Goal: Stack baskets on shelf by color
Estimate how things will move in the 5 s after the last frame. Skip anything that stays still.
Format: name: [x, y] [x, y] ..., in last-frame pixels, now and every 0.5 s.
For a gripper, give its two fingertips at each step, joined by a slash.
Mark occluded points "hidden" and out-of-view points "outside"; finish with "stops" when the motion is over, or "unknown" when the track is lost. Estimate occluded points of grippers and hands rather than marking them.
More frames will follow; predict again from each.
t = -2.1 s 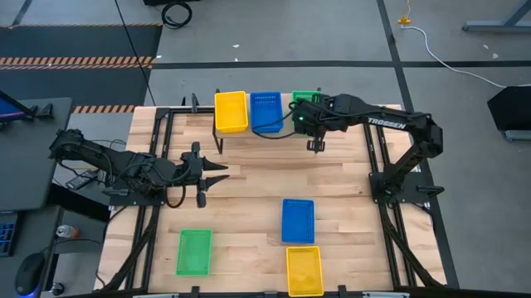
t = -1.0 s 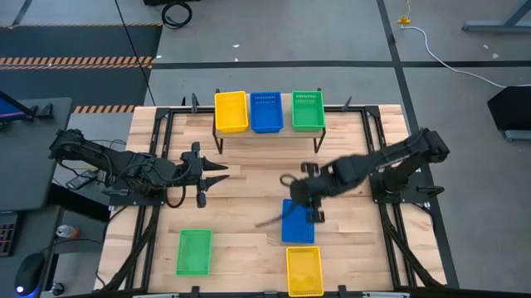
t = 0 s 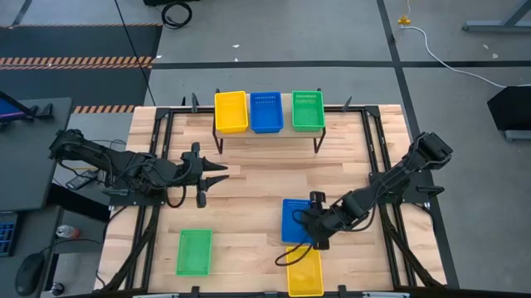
blue plastic basket: [298, 221] [298, 221] [298, 204] [298, 192] [297, 191] [297, 192] [294, 193] [274, 168] [261, 128] [262, 109] [267, 107]
robot's right gripper: [304, 229]/[304, 217] [296, 222]/[296, 211] [296, 201]/[297, 191] [298, 188]/[300, 177] [304, 218]/[303, 207] [303, 217]/[303, 206] [299, 213]/[299, 213] [280, 192]/[280, 191] [264, 145]/[264, 145] [267, 125]/[267, 125] [269, 125]/[269, 124]

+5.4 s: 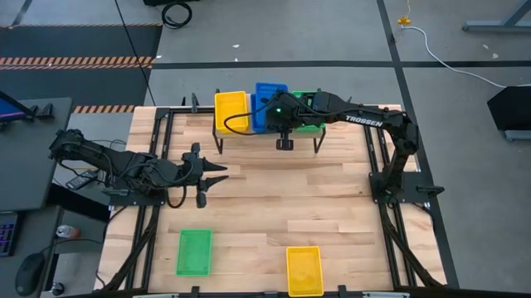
blue plastic basket: [271, 104] [269, 109] [267, 114] [269, 115] stops
robot's right gripper: [273, 126]/[273, 125] [272, 127]/[272, 124] [271, 133]/[271, 125] [275, 137]/[275, 129] [271, 132]/[272, 128] stops

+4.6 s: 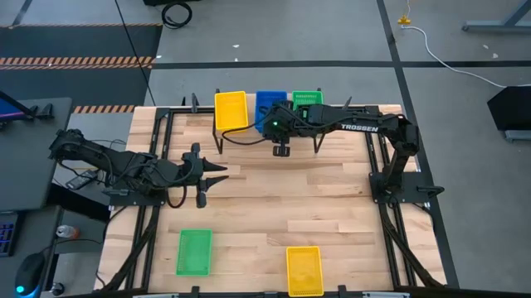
yellow plastic basket: [304, 271] [304, 271] [304, 271] [304, 271] [304, 271] [305, 262] [306, 253] [296, 219] [288, 190] stops
robot's right gripper: [271, 134]/[272, 126] [269, 135]/[269, 127] [279, 177]/[279, 168] [298, 223]/[298, 215] [307, 252]/[306, 243] [307, 249]/[306, 241] [301, 237]/[300, 229] [290, 196]/[291, 189] [282, 170]/[284, 163] [293, 209]/[293, 201] [310, 213]/[310, 205]

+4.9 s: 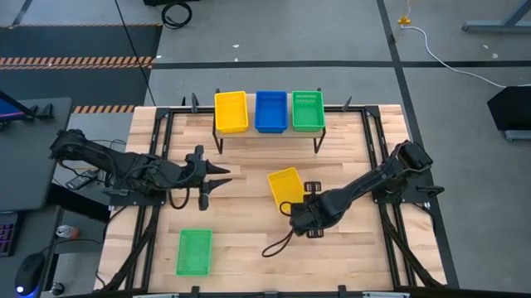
yellow plastic basket: [287, 190] [287, 190] [287, 190] [287, 190] [287, 189] [289, 187] [293, 185] [292, 178] [268, 143] [248, 115] [236, 98]
robot's left gripper: [231, 172]/[232, 179] [260, 191]/[259, 199] [296, 210]/[295, 218] [295, 200]/[295, 211] [292, 198]/[294, 210] [290, 203]/[291, 211] [290, 202]/[290, 203] [290, 200]/[290, 201] [265, 166]/[265, 167] [242, 132]/[242, 133] [236, 117]/[237, 117]
robot's right gripper: [307, 213]/[306, 205] [332, 214]/[332, 206] [355, 224]/[358, 216] [368, 230]/[371, 221] [363, 228]/[366, 219] [363, 228]/[366, 219] [365, 228]/[368, 220] [352, 220]/[354, 212] [336, 207]/[339, 199] [325, 200]/[328, 193] [314, 209]/[317, 201]

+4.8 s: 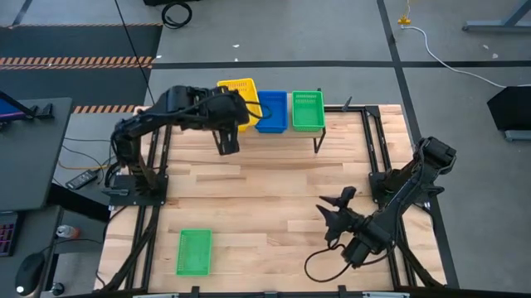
yellow plastic basket: [240, 103] [233, 95] [231, 102] [231, 106] [235, 107] [235, 104] [237, 103] [236, 106] [236, 110] [233, 112] [231, 113]
robot's left gripper: [238, 122]/[238, 123] [234, 110]/[234, 111] [235, 119]/[235, 119] [227, 124]/[227, 125] [229, 128]/[229, 128] [231, 119]/[231, 120] [233, 118]/[232, 119] [231, 121]/[231, 121] [228, 124]/[229, 127] stops
robot's right gripper: [317, 204]/[320, 196] [303, 214]/[304, 206] [279, 215]/[277, 206] [278, 196]/[277, 186] [284, 184]/[283, 174] [284, 179]/[284, 169] [284, 175]/[284, 165] [284, 170]/[284, 160] stops

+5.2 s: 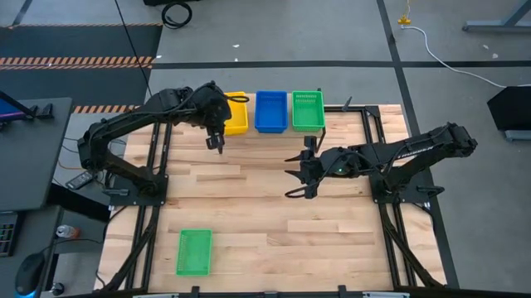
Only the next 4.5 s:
green plastic basket: [194, 252] [194, 252] [194, 252] [194, 252] [194, 250] [196, 245] [199, 244] [199, 244] [201, 242] [210, 234]
robot's left gripper: [225, 122]/[226, 126] [219, 167]/[220, 171] [206, 238]/[207, 243] [203, 275]/[204, 284] [189, 276]/[191, 291] [180, 267]/[182, 279] [183, 261]/[183, 273] [184, 254]/[182, 266] [184, 248]/[181, 259] [201, 242]/[200, 245]
robot's right gripper: [285, 171]/[285, 161] [289, 172]/[289, 162] [291, 179]/[290, 170] [293, 189]/[292, 180] stops

